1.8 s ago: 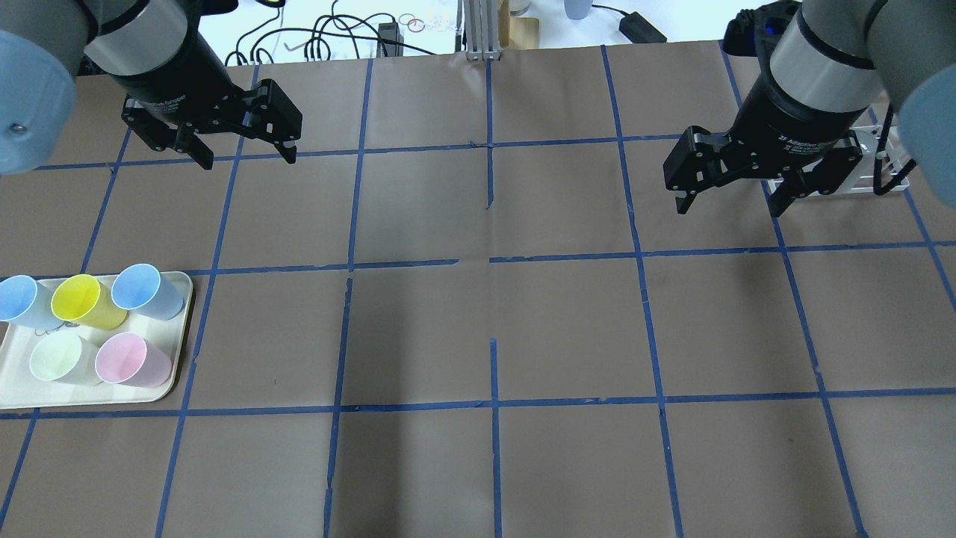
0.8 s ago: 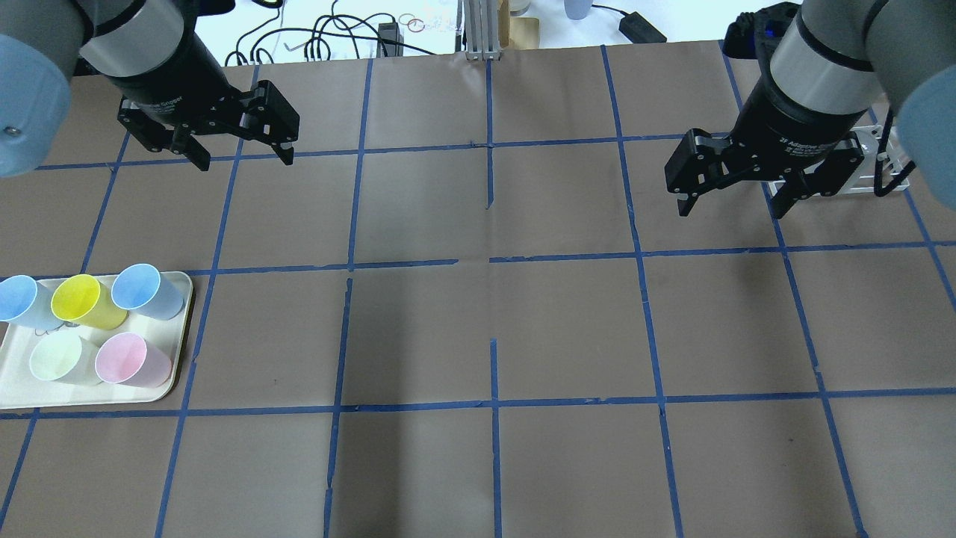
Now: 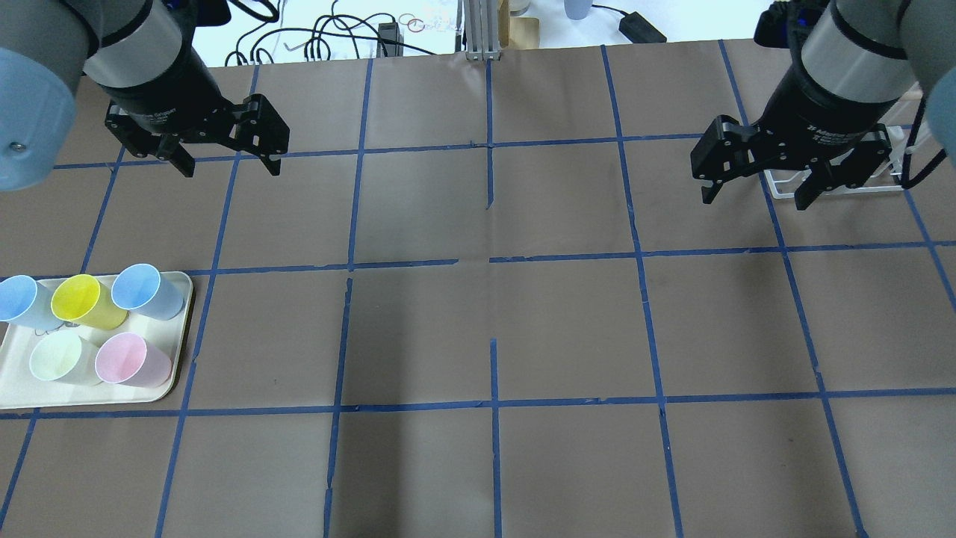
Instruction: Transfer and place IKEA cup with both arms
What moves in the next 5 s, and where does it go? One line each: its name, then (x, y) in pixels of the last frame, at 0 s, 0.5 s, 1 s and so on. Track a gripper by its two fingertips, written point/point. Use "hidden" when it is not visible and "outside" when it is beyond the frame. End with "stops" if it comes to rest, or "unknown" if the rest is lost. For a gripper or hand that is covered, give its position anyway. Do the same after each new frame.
robot's right gripper: (712, 196)/(797, 202) (776, 173)/(857, 177) (832, 150)/(903, 139) (841, 141)/(903, 122) (843, 144)/(902, 124) (837, 153)/(893, 135) (832, 156)/(886, 138) (826, 161)/(879, 143) (825, 162)/(876, 145) (828, 161)/(872, 147) (832, 159)/(870, 146)

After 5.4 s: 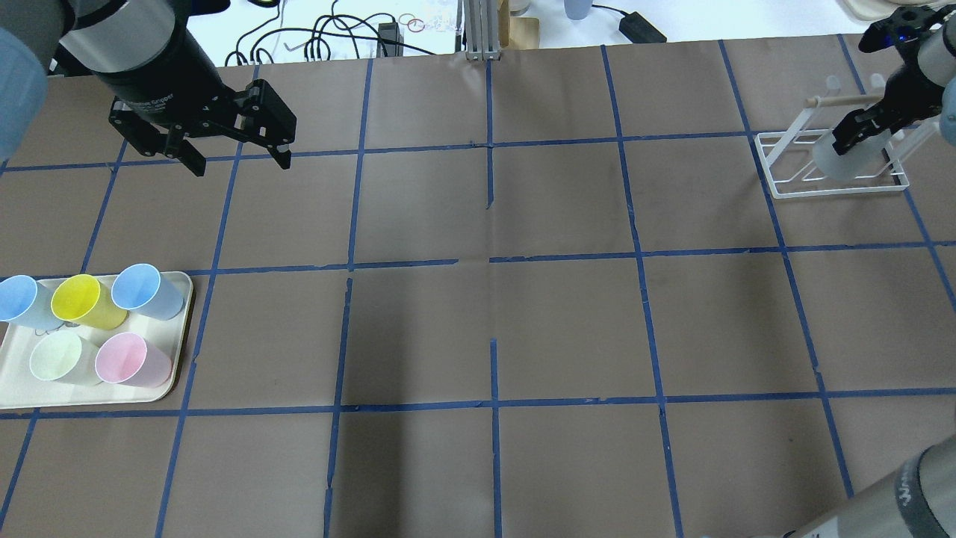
white plastic cup: (848, 151) (870, 145) (848, 136) (789, 132) (634, 142) (502, 133) (451, 93) (437, 74) (428, 76) (418, 79) (406, 83)
robot's left gripper: (206, 169)/(285, 163) (207, 169)/(285, 162) (199, 167)/(277, 159) (185, 170)/(260, 153) (216, 169)/(273, 133) (253, 169)/(286, 118) (288, 120)/(298, 48) (341, 87)/(341, 2) (373, 84)/outside (381, 82)/(382, 0) (392, 67)/(394, 26)
robot's right gripper: (843, 147)/(882, 133) (864, 137)/(907, 123) (879, 123)/(925, 106) (782, 121)/(827, 110) (613, 141)/(661, 142) (484, 117)/(527, 143) (449, 56)/(472, 112) (449, 47)/(457, 110) (445, 46)/(450, 110) (425, 53)/(433, 118) (416, 54)/(425, 120)

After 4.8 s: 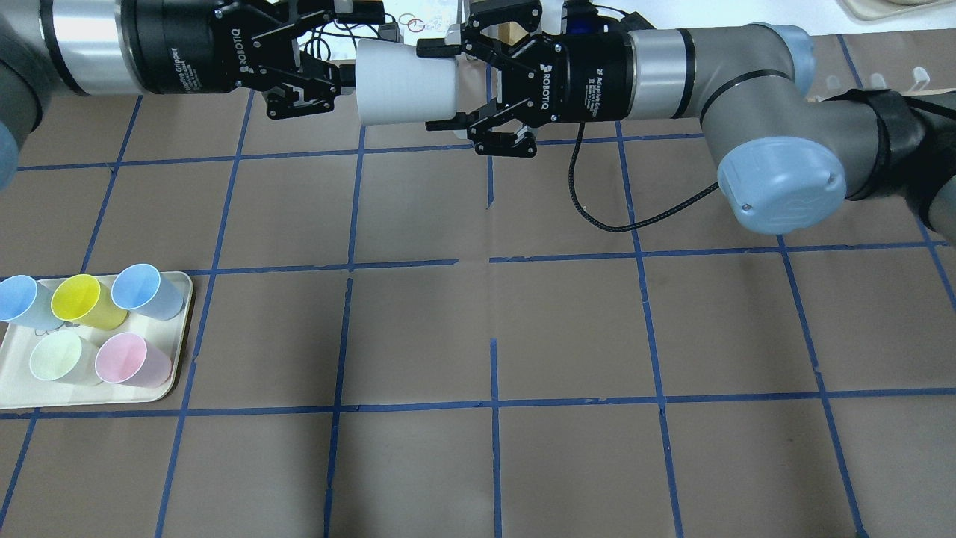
white plastic cup: (406, 82) (405, 84) (405, 89) (339, 121) (213, 178) (88, 235) (19, 283) (10, 321) (0, 359) (11, 372) (11, 374)
robot's left gripper: (389, 73)/(391, 15) (395, 56)/(396, 45) (396, 59)/(397, 57) (381, 67)/(382, 64) (274, 133)/(275, 132) (115, 207)/(117, 206) outside outside outside outside outside
robot's right gripper: (417, 55)/(425, 120) (416, 54)/(424, 120) (423, 44)/(432, 125) (480, 10)/(483, 103) (547, 23)/(555, 106) (584, 106)/(626, 165) (636, 175)/(707, 203) (675, 191)/(759, 203) (679, 204)/(765, 210) (676, 210)/(760, 214) (671, 208)/(753, 211)

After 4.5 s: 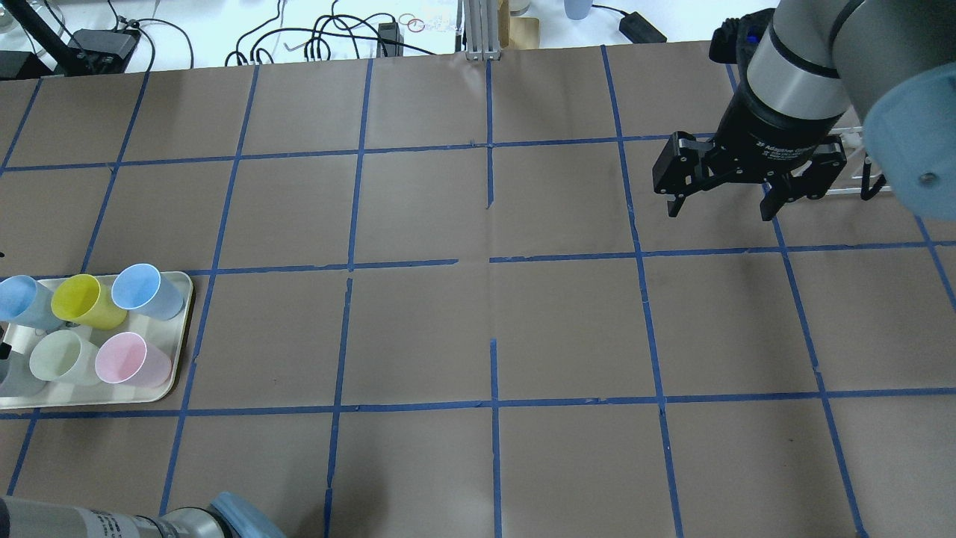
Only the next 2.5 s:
robot's left gripper: outside outside outside outside/(50, 265) (118, 241)/(200, 227) (201, 222)/(281, 209)

